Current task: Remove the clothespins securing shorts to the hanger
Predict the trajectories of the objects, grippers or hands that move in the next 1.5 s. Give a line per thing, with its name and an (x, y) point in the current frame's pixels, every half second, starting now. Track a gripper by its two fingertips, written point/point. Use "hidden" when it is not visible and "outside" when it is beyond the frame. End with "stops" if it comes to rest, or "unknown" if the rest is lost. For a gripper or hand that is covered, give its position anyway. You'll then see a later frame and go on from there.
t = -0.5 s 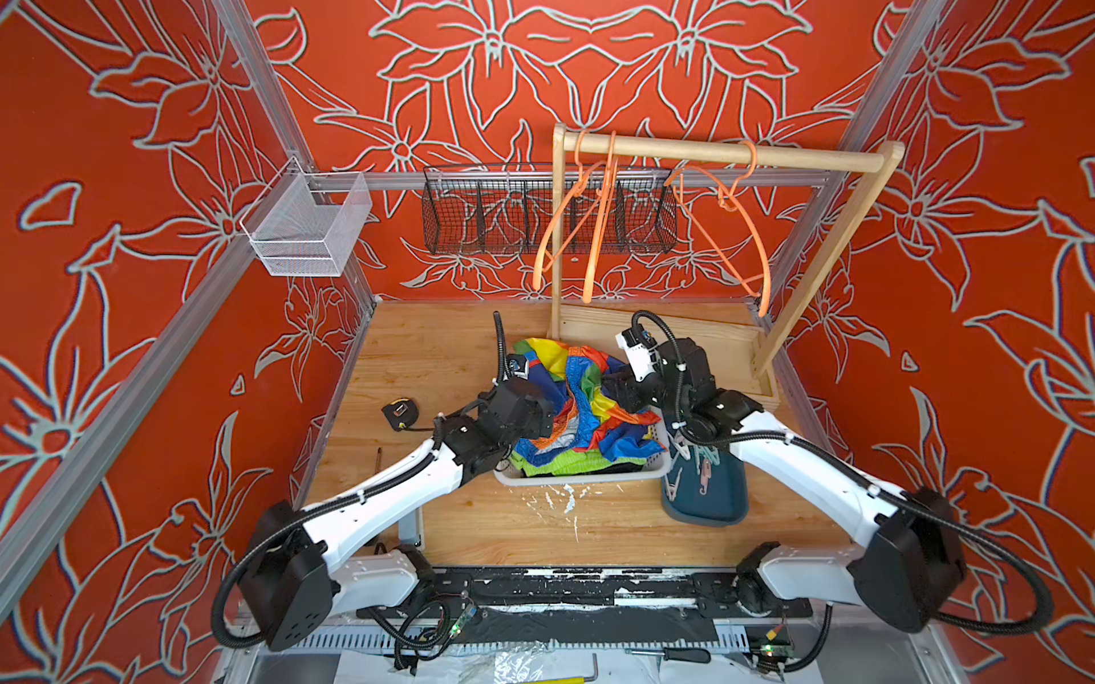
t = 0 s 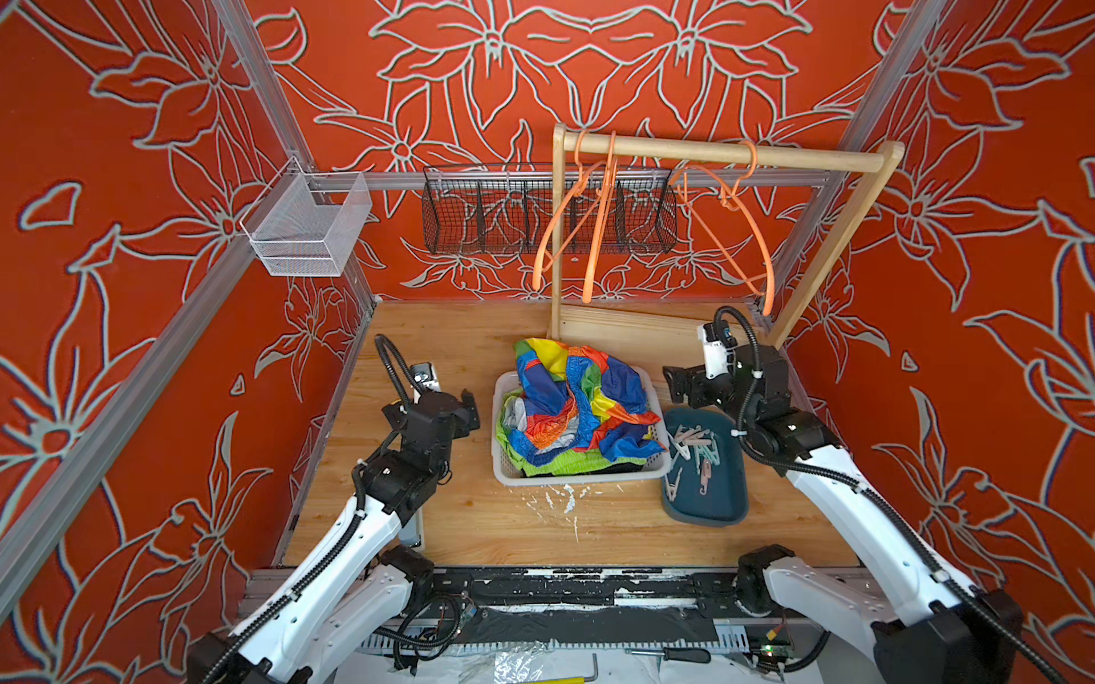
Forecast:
robot's left gripper: (419, 401)/(466, 393) (400, 426)/(442, 414) (406, 423)/(447, 414) (429, 405)/(468, 404)
robot's right gripper: (661, 367)/(702, 357) (697, 386)/(739, 388) (693, 396)/(734, 397) (687, 394)/(726, 393)

